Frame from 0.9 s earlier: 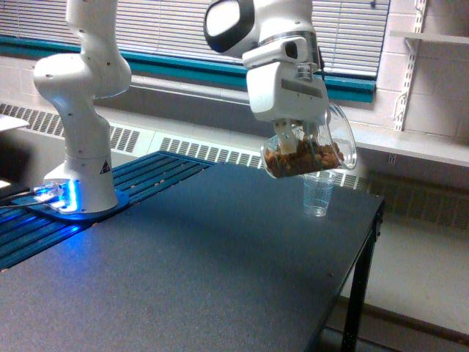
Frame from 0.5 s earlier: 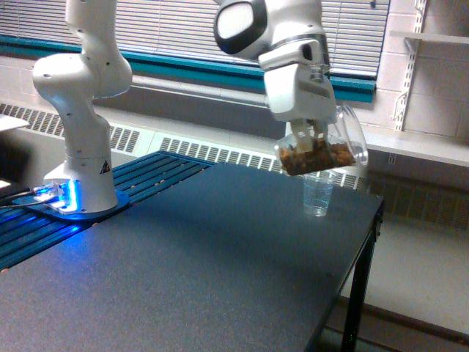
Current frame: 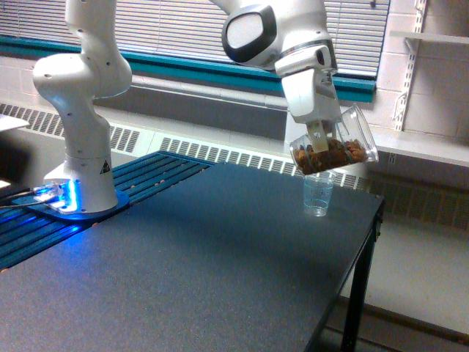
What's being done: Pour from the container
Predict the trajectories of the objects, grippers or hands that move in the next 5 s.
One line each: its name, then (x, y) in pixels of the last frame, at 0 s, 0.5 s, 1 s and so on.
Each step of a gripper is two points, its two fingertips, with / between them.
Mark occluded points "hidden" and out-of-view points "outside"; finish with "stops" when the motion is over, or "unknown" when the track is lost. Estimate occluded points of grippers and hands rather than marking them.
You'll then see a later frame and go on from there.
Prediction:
clear plastic container: (335, 142) (345, 139) (358, 126) (356, 122) (357, 118) (345, 123) (322, 126) (309, 128) (308, 135) (311, 143) (312, 145)
brown nuts: (328, 157) (338, 153) (351, 142) (349, 136) (348, 131) (336, 136) (314, 138) (302, 139) (302, 145) (304, 153) (306, 154)
gripper: (328, 152)/(329, 152) (339, 148)/(339, 148) (351, 135)/(350, 135) (346, 129)/(344, 129) (353, 123)/(351, 124) (341, 130)/(339, 131) (314, 132)/(312, 132) (305, 132)/(303, 133) (306, 139)/(303, 139) (309, 147)/(306, 148) (310, 150)/(307, 151)

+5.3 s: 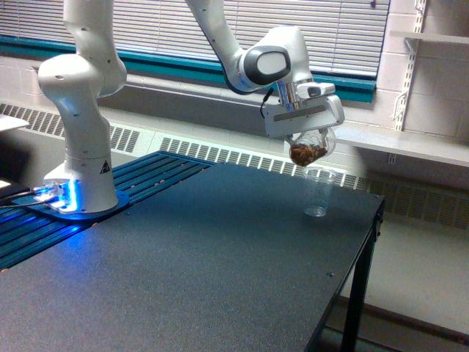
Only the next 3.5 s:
clear plastic container: (312, 145) (313, 144) (313, 143) (315, 140) (317, 137) (318, 134) stops
brown nuts: (306, 154) (306, 153) (306, 153) (310, 169) (314, 190) (315, 201) stops
gripper: (310, 149)/(308, 150) (310, 148)/(308, 148) (311, 147)/(308, 147) (313, 145)/(310, 146) (317, 140)/(314, 140) (317, 137)/(314, 138) (316, 134)/(313, 134) (315, 132)/(311, 133)

